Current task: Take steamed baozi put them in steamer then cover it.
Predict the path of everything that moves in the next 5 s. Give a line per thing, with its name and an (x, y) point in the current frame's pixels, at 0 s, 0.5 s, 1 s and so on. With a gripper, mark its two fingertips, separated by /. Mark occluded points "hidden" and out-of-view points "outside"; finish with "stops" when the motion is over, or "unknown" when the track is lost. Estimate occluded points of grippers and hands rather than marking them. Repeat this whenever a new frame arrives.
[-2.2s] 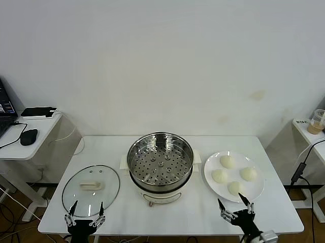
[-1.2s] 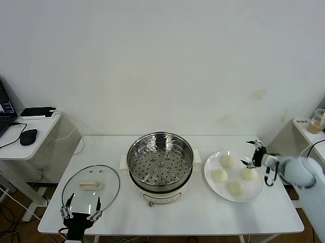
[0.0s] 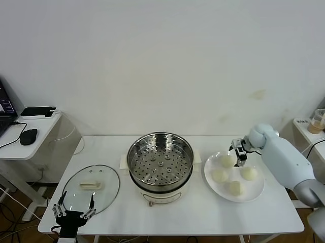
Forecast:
white baozi: (227, 161) (226, 160) (228, 157) (232, 152) (206, 148) (180, 143) (162, 142) (160, 145) stops
robot's left gripper: (65, 182)/(91, 185) (64, 182)/(90, 185) (63, 181)/(90, 184) (67, 180)/(92, 184) (70, 179)/(95, 183) (68, 178)/(93, 182) (64, 176)/(90, 179) (63, 174)/(89, 177) (63, 172)/(89, 175) (66, 164)/(92, 169) (69, 161)/(94, 167)
robot's right gripper: (227, 146)/(231, 161) (223, 147)/(227, 160) (226, 148)/(229, 159) (225, 134)/(229, 145) (193, 115)/(198, 128) (161, 128)/(170, 139) (153, 137)/(165, 144) (150, 139)/(164, 145) (150, 129)/(166, 140) (191, 125)/(202, 142) (221, 144)/(229, 163)

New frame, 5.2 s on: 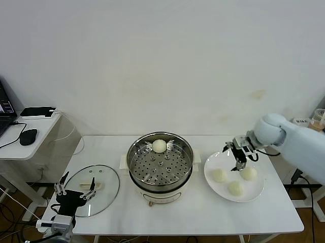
white baozi: (220, 176) (220, 176) (220, 176) (220, 175) (222, 167) (219, 145) (178, 138) (149, 151) (147, 155) (144, 158) (144, 159)
robot's left gripper: (67, 162)/(92, 168) (61, 162)/(87, 167) (60, 162)/(86, 167) (60, 162)/(86, 167) (60, 160)/(86, 165) (63, 157)/(89, 163) (59, 156)/(85, 162) (56, 157)/(83, 162) (55, 156)/(82, 161) (55, 155)/(82, 160) (59, 153)/(86, 159)
robot's right gripper: (224, 152)/(231, 170) (219, 159)/(225, 177) (216, 161)/(222, 178) (218, 163)/(222, 176) (221, 155)/(225, 167) (208, 128)/(212, 142) (166, 129)/(169, 143) (145, 143)/(147, 156) (142, 148)/(143, 161) (147, 139)/(152, 157) (192, 135)/(200, 153)

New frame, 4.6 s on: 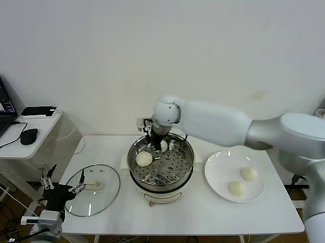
white baozi: (236, 188) (236, 188) (236, 188) (236, 188) (236, 188) (238, 188) (242, 184) (237, 160) (203, 141) (169, 155) (158, 170)
robot's left gripper: (56, 154)/(83, 160) (60, 154)/(87, 160) (60, 156)/(87, 161) (54, 157)/(81, 162) (52, 156)/(79, 162) (51, 157)/(79, 162) (52, 156)/(79, 161) (52, 155)/(80, 160) (50, 154)/(78, 160) (44, 154)/(73, 159) (42, 155)/(71, 159)
robot's right gripper: (153, 137)/(158, 155) (203, 137)/(212, 156) (234, 156)/(243, 175) (240, 170)/(249, 188) (235, 173)/(243, 191) (234, 177)/(240, 191) (240, 173)/(245, 186) (233, 145)/(238, 158) (193, 127)/(199, 139) (157, 150)/(167, 160) (149, 167)/(161, 175)

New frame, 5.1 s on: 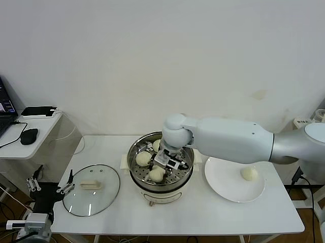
white baozi: (249, 174) (249, 174) (249, 174) (249, 174) (249, 174) (249, 174) (250, 174) (250, 172) (246, 157) (217, 139) (194, 141)
robot's left gripper: (42, 155)/(71, 159) (42, 154)/(71, 158) (46, 151)/(74, 156) (52, 149)/(79, 155) (51, 151)/(79, 157) (50, 152)/(78, 158) (50, 152)/(78, 158) (50, 151)/(78, 157) (51, 149)/(79, 155) (54, 148)/(81, 155) (50, 149)/(79, 154)
robot's right gripper: (149, 169)/(162, 176) (149, 163)/(168, 173) (177, 137)/(191, 153) (226, 140)/(235, 158) (247, 150)/(254, 168) (248, 157)/(254, 174) (249, 161)/(253, 176) (249, 162)/(253, 173) (247, 147)/(251, 159) (212, 122)/(216, 135) (179, 133)/(182, 146)

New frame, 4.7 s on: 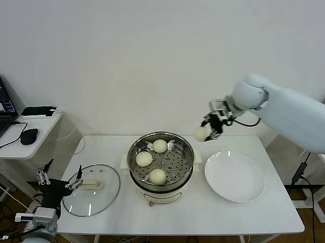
white baozi: (203, 134) (190, 145) (178, 157) (176, 159) stops
robot's left gripper: (53, 149)/(80, 155) (49, 149)/(77, 154) (48, 149)/(76, 154) (47, 149)/(75, 154) (47, 149)/(76, 154) (53, 152)/(81, 157) (56, 155)/(81, 162) (80, 158)/(89, 172) (88, 166)/(89, 180) (91, 165)/(90, 178) (91, 157)/(90, 170)
robot's right gripper: (197, 124)/(201, 136) (175, 139)/(178, 152) (174, 148)/(176, 161) (174, 145)/(176, 162) (172, 134)/(173, 154) (163, 109)/(153, 130) (241, 132)/(220, 138) (269, 175)/(247, 176) (272, 184)/(249, 185) (272, 188)/(249, 189) (272, 190)/(248, 191)

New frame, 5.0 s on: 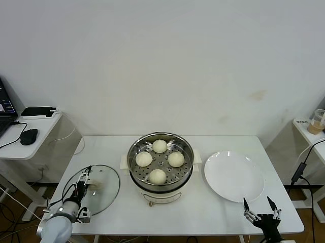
glass lid with cream handle: (91, 190) (88, 188) (85, 184) (84, 169) (94, 153) (131, 148) (156, 154) (160, 156) stops
robot's left gripper: (91, 157)/(90, 170) (91, 157)/(90, 166) (88, 155)/(88, 157) (76, 139)/(77, 140) (88, 121)/(89, 122) (127, 116)/(127, 117) (153, 121)/(153, 122) (160, 124)/(161, 126) (161, 126)/(161, 128) (161, 126)/(161, 129) (156, 122)/(158, 135)
robot's right gripper: (272, 190)/(248, 191) (271, 190)/(248, 190) (271, 188)/(247, 189) (267, 185)/(243, 188) (264, 183)/(241, 187) (252, 181)/(230, 185) (243, 181)/(223, 187) (239, 183)/(219, 190) (237, 183)/(217, 190) (235, 184)/(215, 191) (234, 185)/(215, 192)

